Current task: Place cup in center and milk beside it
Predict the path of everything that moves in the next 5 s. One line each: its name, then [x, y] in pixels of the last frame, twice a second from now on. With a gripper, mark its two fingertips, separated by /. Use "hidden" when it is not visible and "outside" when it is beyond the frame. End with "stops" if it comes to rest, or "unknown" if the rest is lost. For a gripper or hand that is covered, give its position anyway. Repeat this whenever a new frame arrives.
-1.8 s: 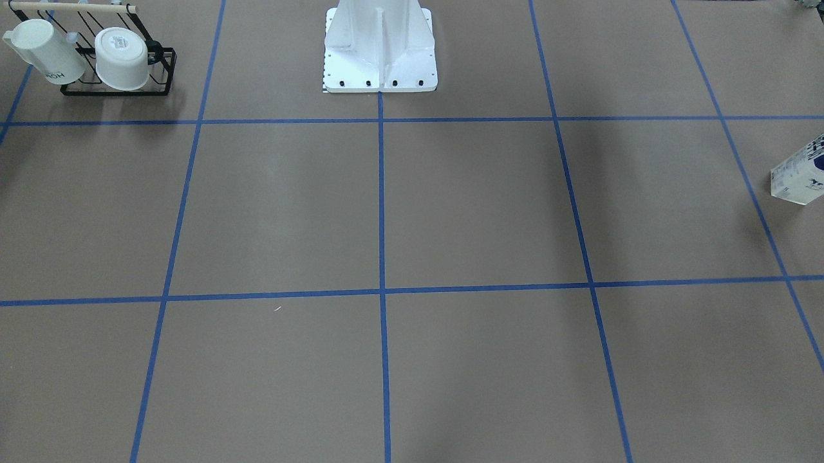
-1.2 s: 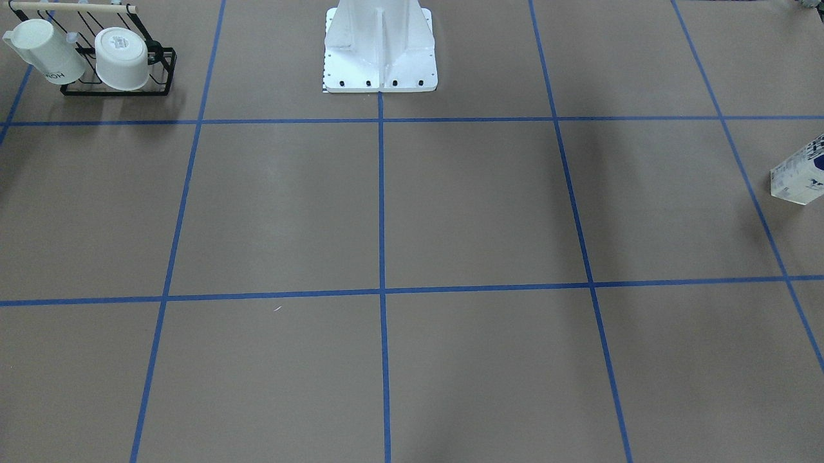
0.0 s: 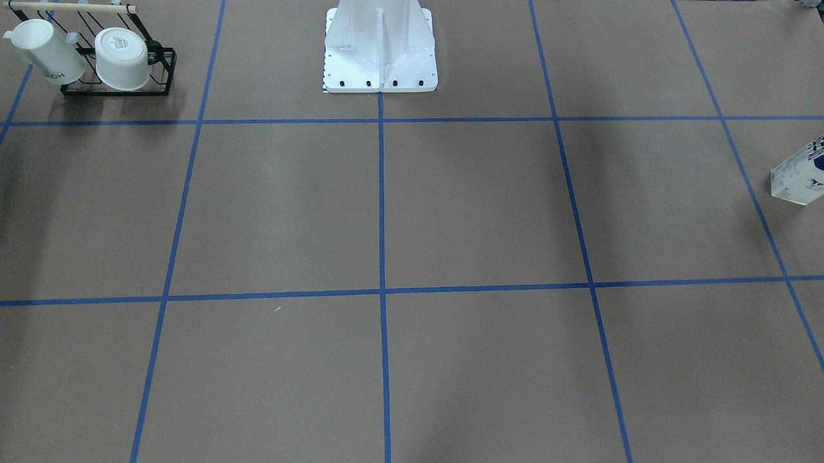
white cup with handle: hidden hidden [237, 300] hidden hidden hidden [369, 286] stops
left gripper: outside outside [224, 283]/[239, 283] [301, 281]/[316, 281] [343, 280]/[359, 280] [360, 278]/[376, 278] [377, 277]/[394, 277] [359, 276]/[381, 276] [225, 282]/[251, 282] [108, 288]/[134, 288] outside

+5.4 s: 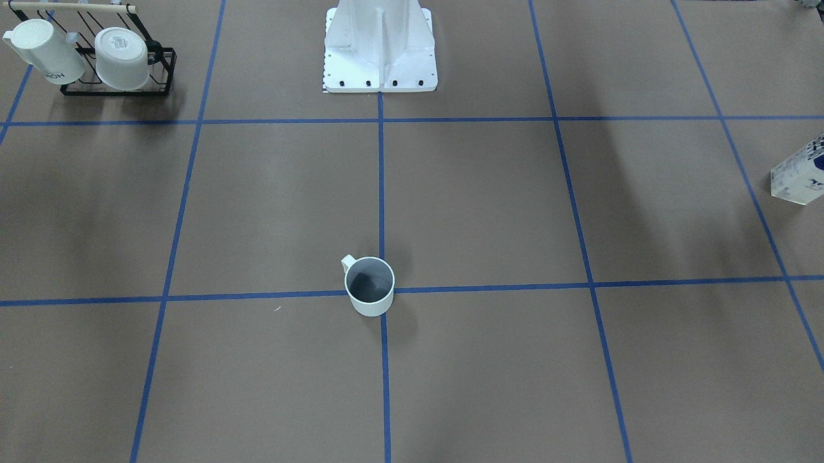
blue and white milk carton: [810, 170] [810, 170] [810, 170] [810, 170] [810, 170] [810, 170] [810, 170] [807, 171] [766, 184] [695, 206] [624, 228]

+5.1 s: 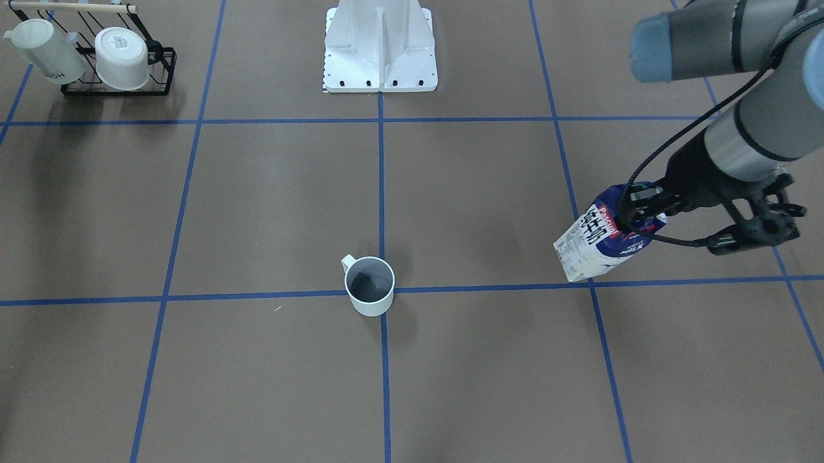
blue and white milk carton: [609, 233] [549, 246] [489, 260] [452, 267] [438, 269] [425, 271] stops
right gripper: [631, 198]/[641, 220] [565, 213]/[574, 236] [498, 228]/[506, 252] [460, 236]/[467, 261] [448, 238]/[455, 263] [438, 240]/[444, 265] [476, 233]/[483, 260] [515, 226]/[522, 254] outside outside outside

